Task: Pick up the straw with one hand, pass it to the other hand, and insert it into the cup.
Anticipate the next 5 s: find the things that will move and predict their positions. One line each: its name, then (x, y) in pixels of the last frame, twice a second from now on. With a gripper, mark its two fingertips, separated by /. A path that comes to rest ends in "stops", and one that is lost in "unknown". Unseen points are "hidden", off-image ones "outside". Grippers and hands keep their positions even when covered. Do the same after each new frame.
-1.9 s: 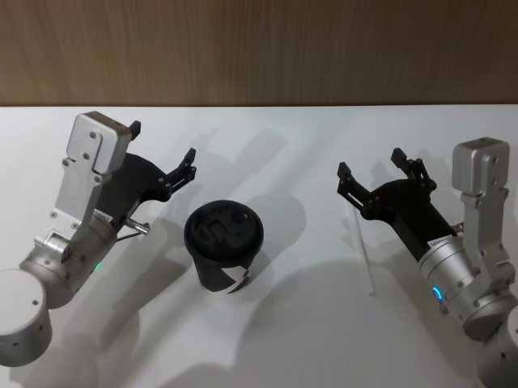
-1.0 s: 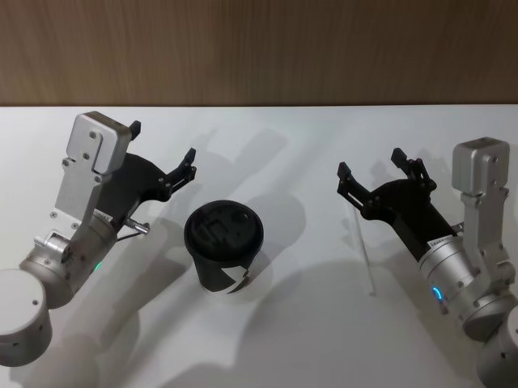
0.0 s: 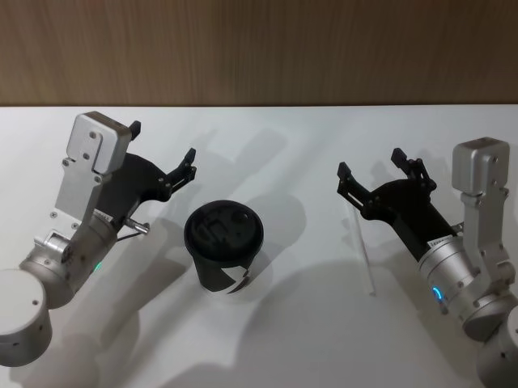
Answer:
translucent white straw: (356, 231) (356, 231) (356, 231) (356, 231) (356, 231) (356, 231) (356, 231) (356, 231) (358, 232) (356, 232) (353, 198)
robot's right gripper: (343, 164)/(397, 149) (346, 164)/(400, 149) (359, 174)/(414, 158) (350, 194)/(404, 181) (339, 207)/(392, 196) (336, 220)/(388, 208) (340, 230)/(392, 216) (349, 236)/(386, 226) (358, 241)/(371, 237) (362, 241)/(364, 241) (363, 210)/(364, 210)

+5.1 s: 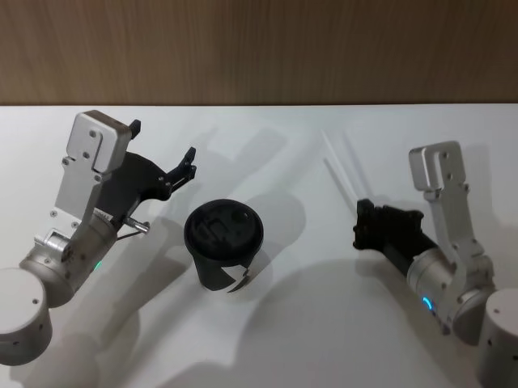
translucent white straw: (352, 189) (335, 135) (318, 88) (301, 55) (284, 21) (256, 15) (236, 23) (238, 19) stops
robot's left gripper: (137, 124)/(191, 152) (137, 124)/(191, 152) (137, 124)/(191, 152) (137, 124)/(191, 152) (137, 124)/(191, 152) (137, 124)/(191, 152) (137, 124)/(191, 152) (134, 121)/(189, 148) (123, 98)/(179, 123) (112, 57)/(164, 81) (125, 23)/(168, 42)
robot's right gripper: (362, 201)/(364, 201) (353, 149)/(354, 148) (332, 104)/(333, 103) (314, 63)/(316, 62) (295, 20)/(296, 18) (268, 22)/(269, 20) (250, 32)/(251, 31) (251, 28)/(252, 26) stops

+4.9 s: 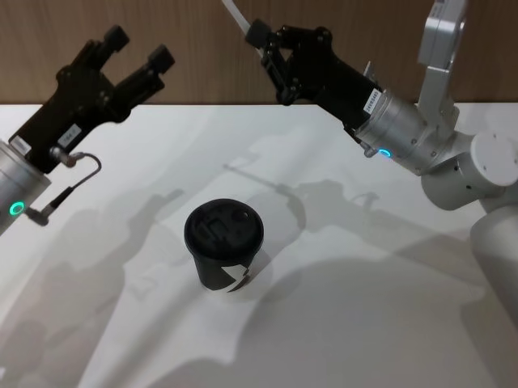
translucent white straw: (239, 19) (239, 19) (239, 19) (239, 19) (239, 19) (239, 19) (239, 19) (239, 19) (237, 18) (233, 20) (230, 24)
robot's left gripper: (122, 29)/(167, 49) (139, 1)/(176, 14) outside outside outside outside outside outside outside outside outside
robot's right gripper: (251, 25)/(252, 24) (251, 25)/(252, 24) (251, 25)/(252, 24) (251, 25)/(252, 24) (251, 25)/(252, 24) (251, 25)/(252, 24) (251, 25)/(252, 24) (251, 25)/(252, 24) (251, 25)/(252, 24) (251, 25)/(252, 24) (240, 31)/(254, 12)

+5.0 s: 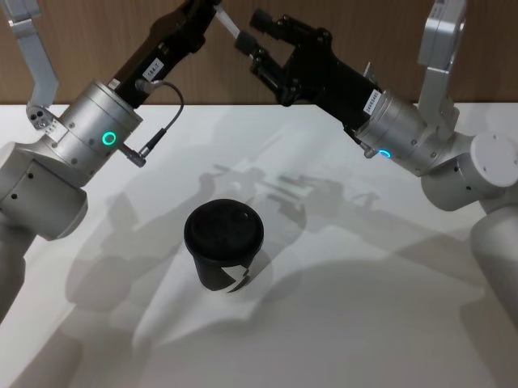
translucent white straw: (230, 24) (220, 29) (185, 40) (173, 55) (189, 82) (196, 99) (205, 114) (216, 128) (226, 143) (226, 138) (226, 130)
black lidded paper cup: (224, 245) (224, 245) (224, 245) (224, 245) (224, 245) (224, 245) (227, 244) (232, 244) (237, 243) (241, 241) (244, 239)
robot's left gripper: outside outside (182, 3)/(183, 3) (172, 21)/(174, 22) (195, 53)/(197, 54) (208, 76)/(209, 78) (221, 99)/(222, 100) (233, 117)/(234, 119) (237, 122)/(238, 124) (238, 119)/(239, 120) (238, 109)/(239, 110)
robot's right gripper: (240, 31)/(254, 12) (231, 43)/(262, 1) (230, 48)/outside stops

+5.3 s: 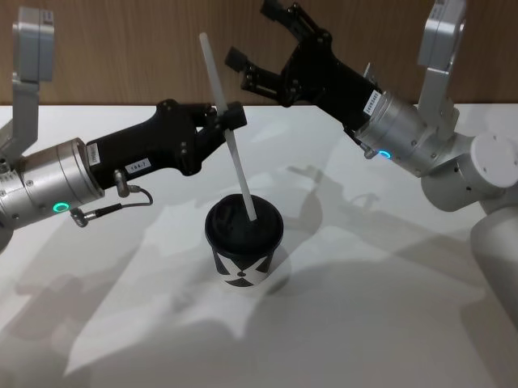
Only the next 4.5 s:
translucent white straw: (228, 129) (237, 134) (240, 132) (244, 135) (249, 141) (248, 140) (248, 141) (253, 159) (278, 209) (280, 213)
robot's left gripper: (242, 109)/(243, 111) (252, 115)/(252, 117) (254, 112)/(255, 114) (258, 115)/(259, 116) (263, 121)/(264, 123) (262, 119)/(263, 121) (262, 120)/(262, 122) (267, 134)/(269, 137) (260, 125)/(272, 148) (205, 89)/(232, 127)
robot's right gripper: (230, 48)/outside (230, 48)/outside (230, 48)/outside (230, 48)/outside (230, 48)/outside (230, 48)/outside (230, 48)/outside (230, 48)/outside (230, 48)/outside (240, 41)/outside

